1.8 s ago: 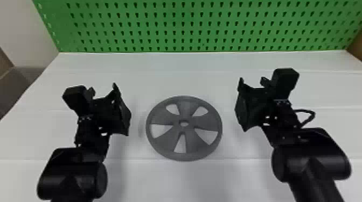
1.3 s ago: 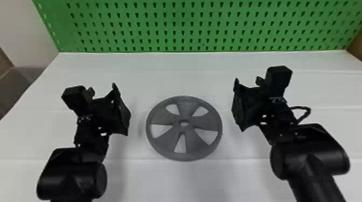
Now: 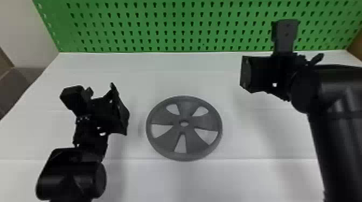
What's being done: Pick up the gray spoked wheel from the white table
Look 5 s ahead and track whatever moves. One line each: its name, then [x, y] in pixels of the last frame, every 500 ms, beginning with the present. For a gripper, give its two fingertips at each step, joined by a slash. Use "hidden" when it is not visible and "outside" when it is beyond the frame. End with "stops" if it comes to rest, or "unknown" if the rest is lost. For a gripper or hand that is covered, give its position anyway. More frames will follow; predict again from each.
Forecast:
robot's left gripper: [95, 89]/[115, 85] [96, 89]/[115, 85] [96, 86]/[117, 83] [100, 84]/[120, 82] stops
robot's right gripper: [245, 66]/[266, 66] [238, 73]/[258, 71] [239, 93]/[258, 92] [233, 107]/[251, 105] [231, 115]/[249, 113] [231, 115]/[250, 114] [231, 118]/[249, 117] [228, 123]/[247, 123] [225, 119]/[244, 123] [223, 117]/[242, 123] [220, 116]/[238, 123]

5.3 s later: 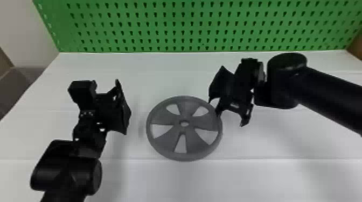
robot's right gripper: [222, 119]/[241, 126] [217, 127]/[235, 133] [214, 132]/[232, 138] [210, 134]/[227, 141] [205, 139]/[222, 146] [207, 139]/[224, 145] [210, 140]/[220, 145] [212, 141]/[220, 144] [211, 141]/[218, 144] [209, 144]/[212, 145] [214, 144]/[217, 145]

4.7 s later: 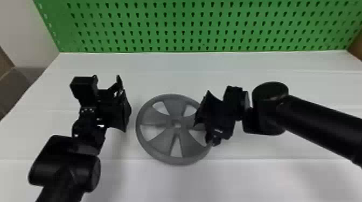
gray spoked wheel: [176, 129] [180, 129] [183, 125] [192, 105] [201, 85] [209, 65] [216, 46] [222, 43] [221, 49] [220, 55] [223, 61]
robot's left gripper: [101, 77]/[121, 78] [101, 77]/[121, 78] [101, 78]/[121, 78] [101, 78]/[120, 79] [100, 78]/[120, 79] [100, 79]/[119, 79] [98, 79]/[117, 79] [96, 78]/[116, 78] [92, 78]/[112, 77] [92, 81]/[112, 80] [93, 83]/[113, 81]
robot's right gripper: [211, 146]/[214, 147] [216, 140]/[218, 141] [219, 134]/[222, 135] [230, 118]/[232, 118] [237, 93]/[239, 94] [242, 69]/[244, 70] [253, 54]/[255, 54] [260, 48]/[262, 48] [261, 49]/[264, 49] [258, 58]/[260, 58] [263, 68]/[266, 68]

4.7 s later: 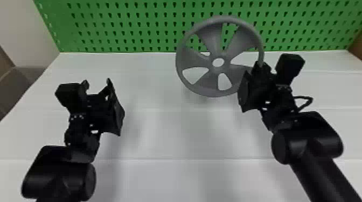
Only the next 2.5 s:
gray spoked wheel: [219, 57] [225, 64] [223, 65] [221, 67] stops
robot's right gripper: [259, 63]/[261, 63] [265, 69]/[268, 69] [263, 71]/[266, 71] [261, 72]/[264, 72] stops

